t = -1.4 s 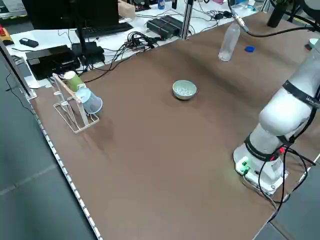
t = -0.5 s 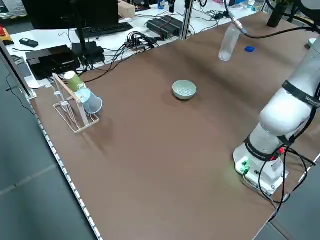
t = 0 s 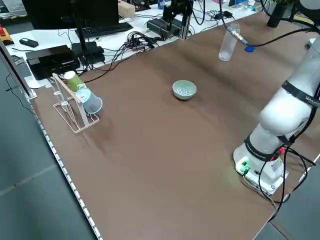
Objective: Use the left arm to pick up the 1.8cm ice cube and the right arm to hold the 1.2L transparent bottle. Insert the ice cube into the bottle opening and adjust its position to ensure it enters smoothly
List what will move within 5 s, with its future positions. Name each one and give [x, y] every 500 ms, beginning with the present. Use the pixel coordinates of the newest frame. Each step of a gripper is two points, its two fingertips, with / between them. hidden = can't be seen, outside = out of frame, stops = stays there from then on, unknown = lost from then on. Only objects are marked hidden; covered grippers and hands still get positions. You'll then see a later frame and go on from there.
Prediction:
small clear ice cube: [183, 91] [183, 91] [183, 91] [183, 91] [183, 91] [183, 91] [183, 91] [183, 91] [183, 89] [183, 85] [186, 78]
left black gripper: [169, 30]/[183, 25] [171, 48]/[186, 43] [174, 66]/[188, 60] [176, 79]/[189, 74] [176, 85]/[188, 80] [176, 90]/[188, 85] [177, 93]/[189, 89] [179, 93]/[188, 90] [181, 91]/[186, 89] [181, 87]/[186, 84] [183, 79]/[189, 77]
right black gripper: outside outside outside [241, 24]/[247, 32] [236, 32]/[243, 40] [232, 37]/[239, 46] [230, 38]/[237, 48] [228, 39]/[236, 49] stops

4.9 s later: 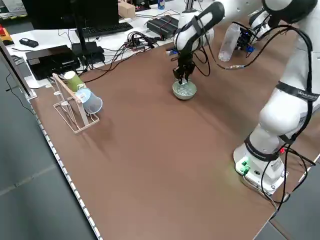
small clear ice cube: [183, 82] [194, 63] [205, 45] [215, 26] [224, 24] [232, 21] [235, 22] [236, 22] stops
left black gripper: [181, 83]/[186, 80] [192, 65]/[197, 62] [202, 47]/[207, 44] [213, 28]/[218, 25] [222, 25]/[226, 23] [231, 22]/[234, 20] [233, 22]/[236, 20] [234, 23]/[237, 21] stops

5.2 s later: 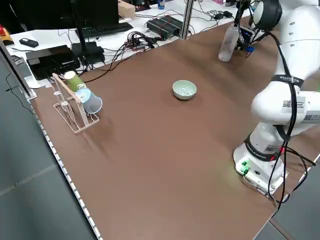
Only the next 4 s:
small clear ice cube: [236, 25] [232, 36] [228, 47] [225, 58] stops
left black gripper: [235, 26]/[238, 23] [234, 25]/[238, 22] [234, 23]/[237, 21] [233, 22]/[237, 20] [220, 17]/[223, 14] [207, 12]/[210, 8] [194, 7]/[197, 2] [189, 6]/[196, 2] [183, 5]/[194, 1]

